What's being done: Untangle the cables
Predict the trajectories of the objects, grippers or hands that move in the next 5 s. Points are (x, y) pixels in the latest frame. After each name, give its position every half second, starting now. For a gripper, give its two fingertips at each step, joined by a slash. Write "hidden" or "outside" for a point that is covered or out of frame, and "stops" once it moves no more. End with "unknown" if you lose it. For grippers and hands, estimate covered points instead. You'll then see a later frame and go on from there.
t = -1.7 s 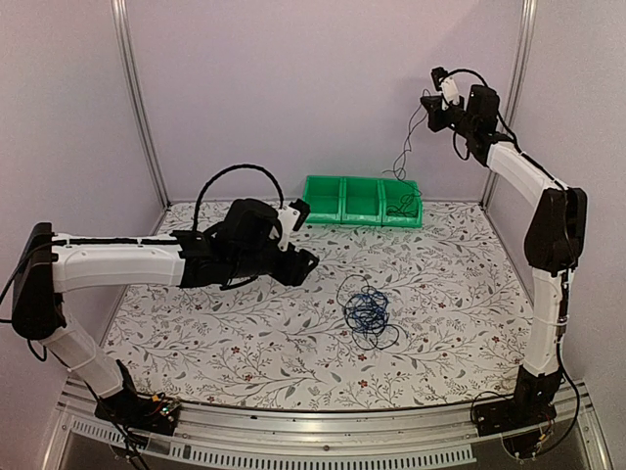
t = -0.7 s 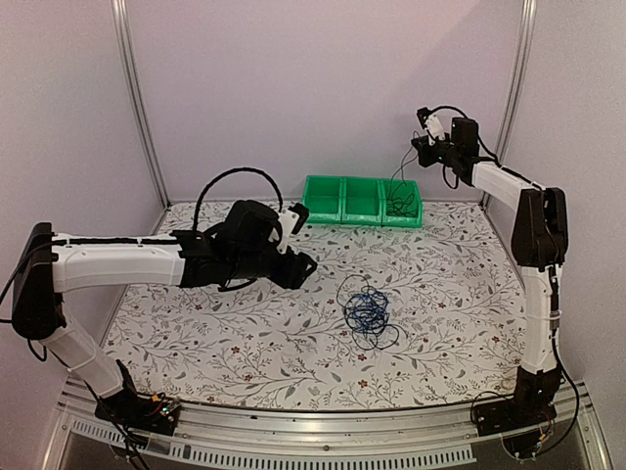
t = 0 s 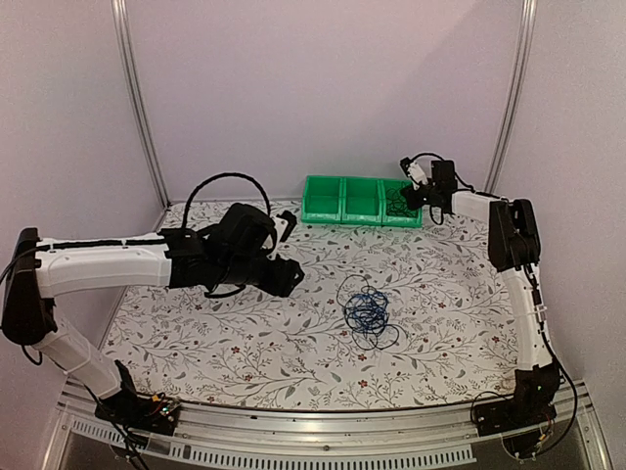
black cable: (363, 305) (363, 305) (363, 305) (363, 305) (363, 305) (361, 293) (354, 262) (353, 253) (360, 238) (384, 179) (401, 164)
light blue cable: (368, 308) (368, 308) (368, 308) (368, 308) (368, 308) (365, 307) (350, 293) (346, 289) (347, 291) (351, 291) (352, 291)
black and dark blue cable bundle: (369, 316) (369, 316) (369, 316) (369, 316) (369, 316) (366, 316) (352, 301) (349, 296) (349, 298) stops
robot's left gripper: (279, 268)/(303, 278) (268, 267)/(293, 276) (285, 266)/(309, 276) (328, 272)/(347, 280) (336, 281)/(350, 285) (356, 268)/(356, 268) (372, 185)/(372, 185) (375, 187)/(375, 187) (371, 205)/(371, 205) (380, 217)/(382, 219) (373, 262)/(373, 262)
robot's right gripper: (402, 192)/(402, 192) (395, 197)/(396, 197) (400, 159)/(414, 147) (415, 173)/(428, 161) (412, 203)/(422, 197) (393, 234)/(399, 228) (388, 218)/(387, 210) (397, 196)/(396, 183) (402, 183)/(402, 183) (428, 86)/(428, 86) (435, 56)/(435, 56)

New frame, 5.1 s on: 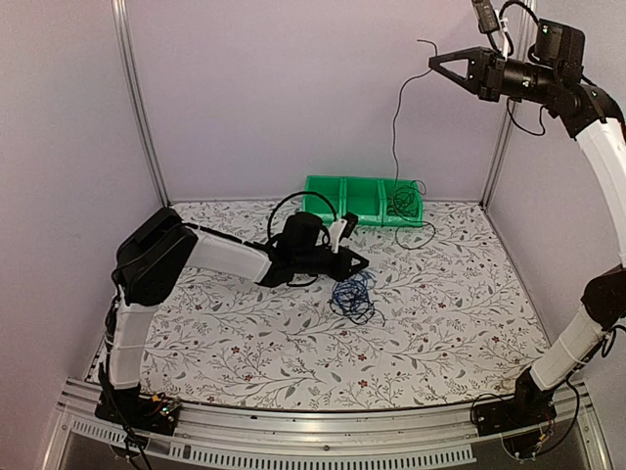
black cable: (404, 165) (398, 167) (393, 168) (396, 172) (399, 185) (402, 197) (401, 202) (403, 203) stops
robot's left gripper: (365, 262)/(367, 263) (321, 239)/(331, 241) (295, 245)/(306, 247) (281, 244)/(293, 246) (279, 249)/(292, 251) (280, 256)/(292, 258) (283, 259)/(295, 261) (284, 263)/(297, 266) (295, 263)/(307, 266) (306, 269)/(318, 272) (326, 280)/(337, 282)
robot's right gripper: (431, 64)/(431, 64) (418, 81)/(418, 81) (410, 104)/(410, 104) (411, 93)/(411, 93) (407, 133)/(407, 133) (403, 171)/(403, 171) (404, 197)/(404, 197) (404, 200)/(405, 200) (406, 210)/(411, 203) (415, 151)/(428, 136) (413, 222)/(417, 213)

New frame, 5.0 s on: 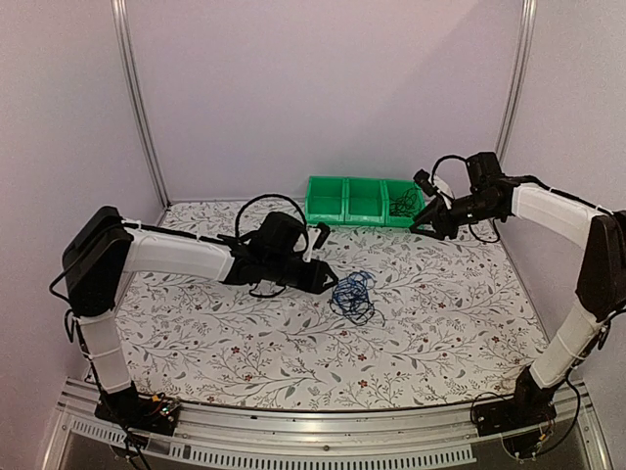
light blue cable: (352, 291) (352, 291) (352, 291) (352, 291) (352, 291) (352, 291) (352, 291) (352, 291) (352, 288) (359, 260) (368, 225)
black and dark blue cable bundle: (353, 300) (353, 300) (353, 300) (353, 300) (353, 300) (353, 300) (353, 300) (353, 300) (354, 300) (359, 283) (364, 262)
robot's left gripper: (327, 280)/(338, 283) (342, 271)/(352, 272) (322, 279)/(333, 279) (316, 283)/(327, 283) (316, 283)/(327, 283) (314, 286)/(325, 286) (315, 292)/(326, 292) (315, 292)/(327, 292) (318, 287)/(329, 288) (356, 241)/(370, 247) (360, 200)/(375, 207)
robot's right gripper: (411, 229)/(415, 221) (384, 257)/(387, 251) (372, 267)/(374, 260) (373, 277)/(374, 270) (368, 273)/(368, 267) (366, 277)/(366, 272) (367, 280)/(366, 273) (369, 283)/(367, 276) (366, 273)/(366, 273) (378, 188)/(378, 188) (383, 168)/(383, 168)

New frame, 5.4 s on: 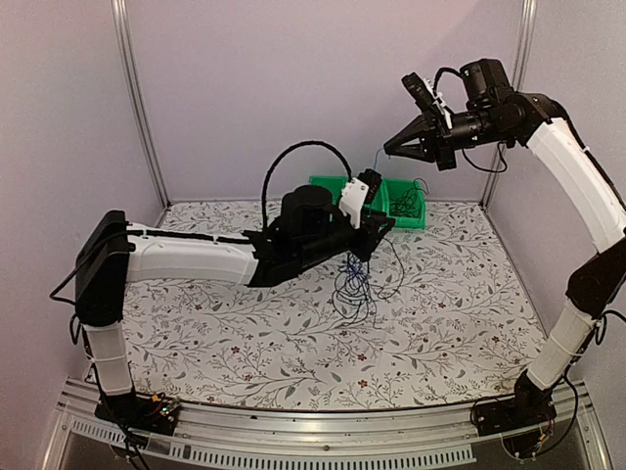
light blue cable: (365, 228) (387, 173) (416, 140) (409, 163) (410, 206) (410, 217) (409, 217) (406, 214) (393, 201) (375, 160) (358, 139)
black and dark blue cable bundle: (358, 284) (358, 310) (356, 304) (364, 318) (368, 320) (369, 320) (369, 320) (369, 320) (368, 318) (360, 311) (340, 312)
robot's left gripper: (386, 218)/(393, 223) (356, 296)/(365, 302) (344, 296)/(356, 303) (328, 293)/(339, 300) (345, 188)/(376, 206) (393, 180)/(414, 195) (400, 170)/(409, 176) (406, 160)/(406, 160) (383, 110)/(383, 110) (377, 19)/(377, 19) outside
robot's right gripper: (386, 150)/(386, 150) (445, 38)/(445, 38) outside outside (426, 78)/(426, 78) (424, 84)/(424, 84) (422, 88)/(422, 88) (422, 90)/(422, 89) (396, 218)/(401, 198) (374, 261)/(376, 257) (367, 263)/(368, 262)

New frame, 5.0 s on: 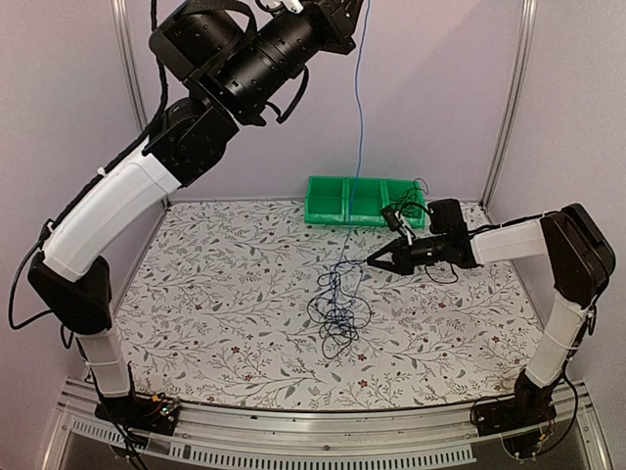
light blue cable: (357, 137) (372, 157) (367, 157) (347, 87) (345, 114) (384, 170) (381, 185) (379, 191) (379, 191) (388, 190) (386, 188)
robot's left gripper: outside (383, 12)/(383, 12) (383, 11)/(383, 11) outside outside (371, 71)/(371, 71) (374, 90)/(374, 90) (375, 97)/(375, 97) (375, 95)/(375, 95) (374, 93)/(374, 93) (359, 102)/(372, 104)
robot's right gripper: (369, 261)/(370, 260) (385, 268)/(378, 243) (367, 293)/(361, 272) (372, 291)/(372, 290) (386, 282)/(388, 273) (399, 217)/(397, 194) (391, 191)/(389, 180) (388, 195)/(382, 185) (397, 201)/(390, 188) (398, 207)/(387, 196) (380, 194)/(380, 193)

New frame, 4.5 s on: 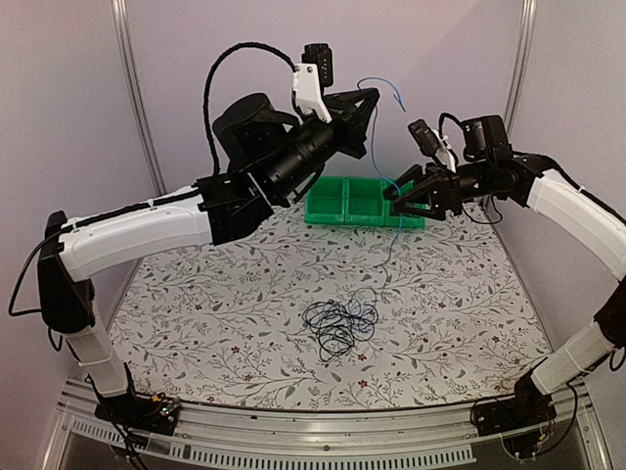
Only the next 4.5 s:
light blue cable: (388, 190) (386, 188) (356, 182) (365, 184) (365, 195) (366, 204) stops
robot's left gripper: (374, 93)/(374, 93) (350, 111)/(371, 115) (284, 192)/(305, 193) (279, 214)/(301, 214) (282, 214)/(304, 213) (292, 219)/(315, 219) (294, 217)/(317, 217) (286, 230)/(311, 231) (315, 289)/(333, 296) (319, 294)/(336, 300)
robot's right gripper: (394, 206)/(384, 196) (379, 188)/(379, 188) (363, 164)/(363, 163) (366, 153)/(366, 153) (368, 183)/(369, 183) (374, 189)/(374, 188) (369, 204)/(377, 194) (382, 192)/(392, 177) (383, 265)/(382, 249) (372, 296)/(372, 287)

